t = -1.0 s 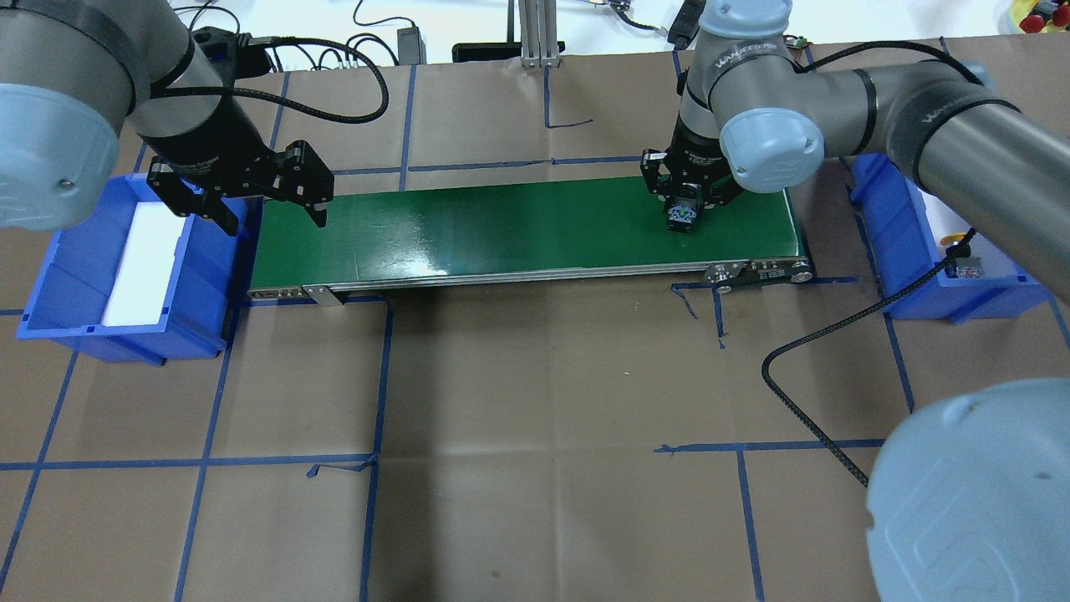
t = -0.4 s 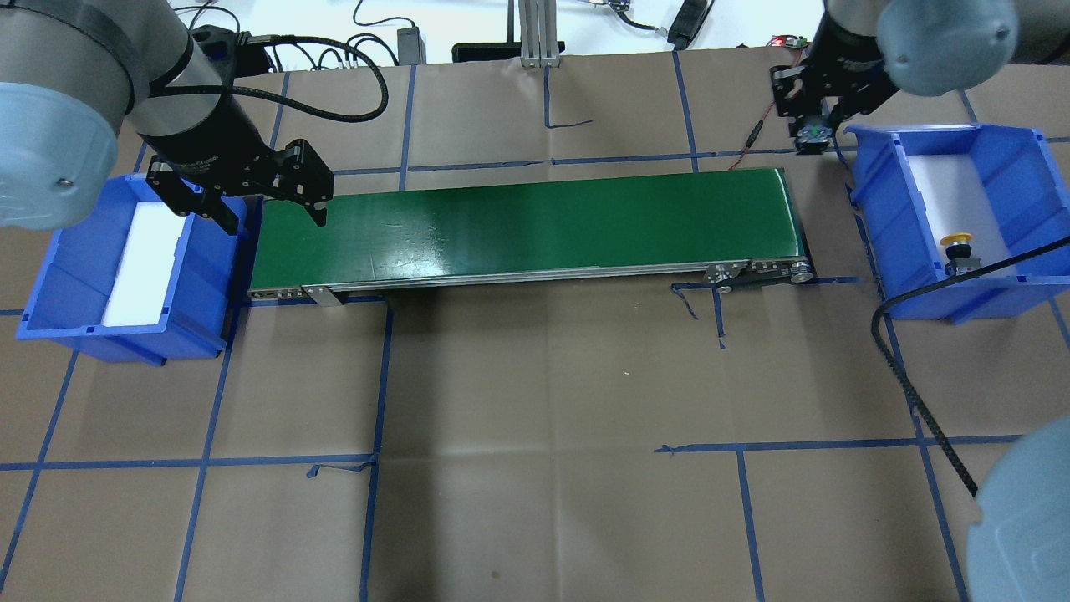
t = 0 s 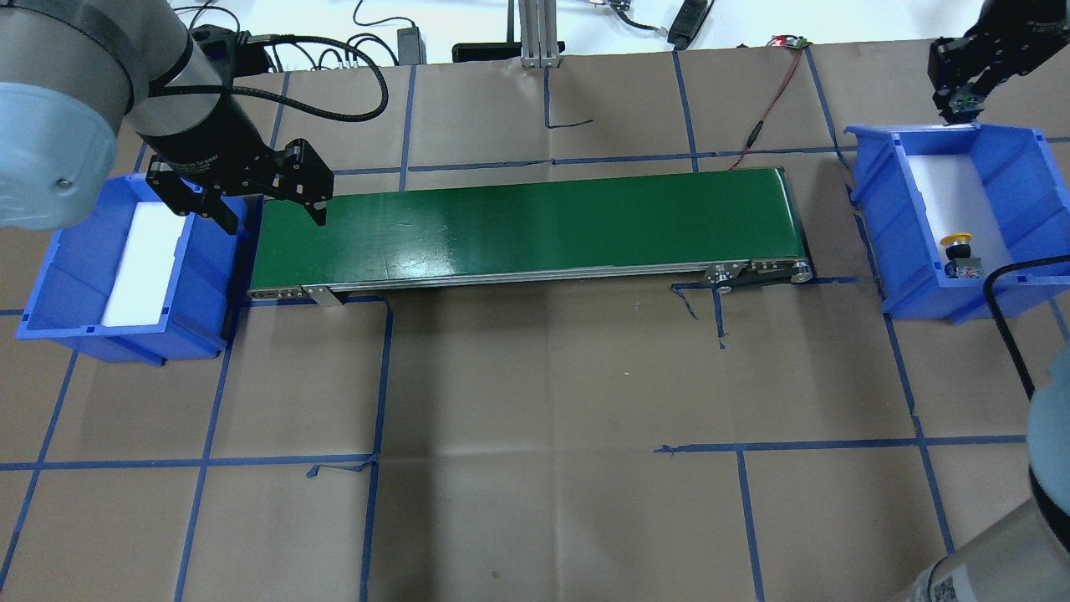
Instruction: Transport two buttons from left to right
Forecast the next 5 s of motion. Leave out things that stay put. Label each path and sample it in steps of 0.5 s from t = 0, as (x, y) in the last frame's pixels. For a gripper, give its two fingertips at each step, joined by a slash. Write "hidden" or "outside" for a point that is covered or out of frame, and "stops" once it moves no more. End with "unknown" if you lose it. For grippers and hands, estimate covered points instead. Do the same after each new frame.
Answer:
red-capped push button: (960, 104) (966, 143) (949, 183) (940, 194) (934, 194) (933, 194) (933, 194) (933, 194) hidden hidden (933, 194)
robot's right gripper: (937, 101)/(970, 96) (957, 149)/(986, 145) (939, 187)/(965, 185) (927, 203)/(952, 201) (917, 187)/(970, 182) (938, 153)/(1003, 145) (925, 99)/(1004, 95) (791, 104)/(881, 109) (714, 188)/(806, 196) (725, 200)/(819, 208) (701, 201)/(792, 211)

